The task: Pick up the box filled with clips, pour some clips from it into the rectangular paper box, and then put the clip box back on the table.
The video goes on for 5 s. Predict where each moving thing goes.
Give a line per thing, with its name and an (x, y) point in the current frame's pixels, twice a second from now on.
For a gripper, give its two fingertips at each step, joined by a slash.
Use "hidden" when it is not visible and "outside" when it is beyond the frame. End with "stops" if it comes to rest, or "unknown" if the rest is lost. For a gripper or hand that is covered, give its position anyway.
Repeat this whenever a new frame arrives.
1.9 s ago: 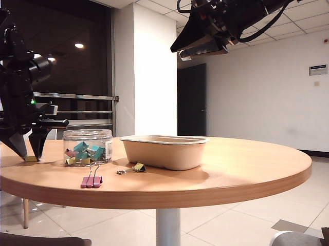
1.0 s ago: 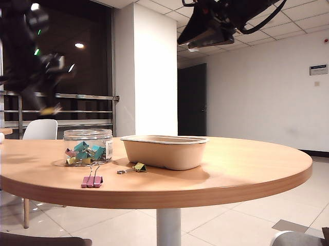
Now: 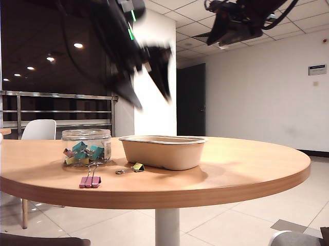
yellow binder clip: (136, 168) (136, 168) (136, 168) (136, 168) (137, 168) (145, 166) (146, 166) (146, 166) (145, 160) (142, 145) hidden
robot's left gripper: (143, 112)/(171, 103) (126, 110)/(154, 101) (125, 154)/(152, 151) (132, 167)/(158, 166) (135, 169)/(154, 168) (140, 126)/(153, 124) (132, 132)/(156, 126) (139, 166)/(164, 162) (145, 168)/(163, 165) (142, 149)/(153, 146) (153, 126)/(173, 122)
robot's right gripper: (207, 43)/(218, 44) (209, 43)/(220, 45) (209, 43)/(220, 44) (209, 43)/(220, 44) (209, 43)/(220, 44) (210, 41)/(221, 42) (212, 42)/(223, 43) (211, 40)/(222, 41) (211, 38)/(222, 39) stops

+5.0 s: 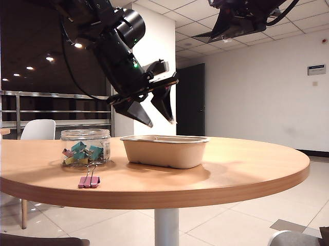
pink binder clip: (92, 180) (92, 180) (92, 180) (92, 180) (92, 180) (92, 180) (98, 180) (110, 179) (112, 178) (123, 178) (137, 177)
robot's left gripper: (153, 126)/(174, 122) (127, 112)/(151, 106) (91, 128)/(131, 116) (74, 167)/(119, 158) (74, 188)/(122, 179) (84, 187)/(122, 179) (90, 187)/(116, 181) (103, 182)/(124, 176) (92, 178)/(137, 163) (114, 188)/(147, 179) (125, 187)/(142, 182)
robot's right gripper: (211, 36)/(222, 37) (214, 37)/(225, 38) (215, 37)/(226, 38) (215, 37)/(226, 38) (215, 37)/(226, 38) (215, 37)/(226, 38) (215, 37)/(226, 38) (215, 37)/(226, 38) (214, 36)/(226, 38) (215, 31)/(226, 32) (215, 31)/(226, 32)

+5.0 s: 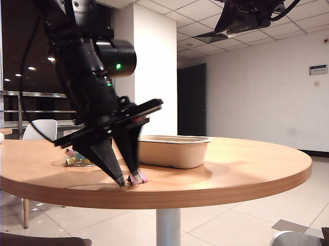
pink binder clip: (137, 177) (139, 174) (142, 173) (153, 174) (149, 173) (148, 173) (148, 173) (146, 173) (129, 175) (132, 174) (134, 174)
robot's left gripper: (126, 187)/(141, 183) (125, 181)/(165, 166) (125, 179)/(166, 165) (136, 181)/(154, 175) (148, 133)/(167, 126) (84, 48)/(107, 40) (88, 41)/(110, 31) (87, 38)/(110, 28) (85, 33)/(108, 23) (83, 28)/(105, 17) (82, 24)/(105, 13)
robot's right gripper: (215, 31)/(226, 32) (215, 31)/(226, 32) (215, 31)/(226, 32) (215, 31)/(226, 32) (203, 33)/(221, 39) (146, 81)/(174, 100) (115, 153)/(155, 153) (118, 155)/(163, 159) (125, 177)/(139, 180) (94, 164)/(135, 180) (121, 178)/(134, 180)

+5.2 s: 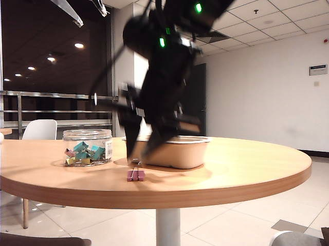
pink binder clip: (135, 174) (135, 174) (134, 174) (132, 174) (128, 174) (124, 174) (110, 175) (110, 175) (110, 175) (115, 174) (107, 173)
robot's left gripper: (82, 24)/(105, 13) (81, 24)/(104, 13) (81, 21)/(104, 10) (80, 18)/(103, 6) (79, 18)/(102, 7) (79, 19)/(102, 7) (79, 13)/(102, 1) (78, 9)/outside (77, 6)/outside (75, 1)/outside outside
robot's right gripper: (126, 162)/(138, 164) (107, 126)/(141, 136) (111, 166)/(148, 168) (126, 181)/(137, 181) (101, 176)/(145, 179) (101, 171)/(137, 179) (95, 172)/(122, 180) (83, 166)/(133, 181) (92, 169)/(143, 178) (93, 179)/(145, 177) (113, 180)/(135, 173)

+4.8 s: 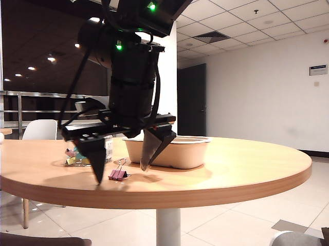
pink binder clip: (119, 173) (97, 173) (94, 173) (94, 173) (142, 116) hidden hidden hidden hidden hidden hidden
robot's right gripper: (98, 182)/(141, 170) (127, 176)/(145, 170) (64, 170)/(111, 164) (78, 176)/(95, 173) (140, 112)/(149, 112) (159, 122)/(177, 123) outside (283, 44)/(284, 44) (287, 47)/(287, 47) stops

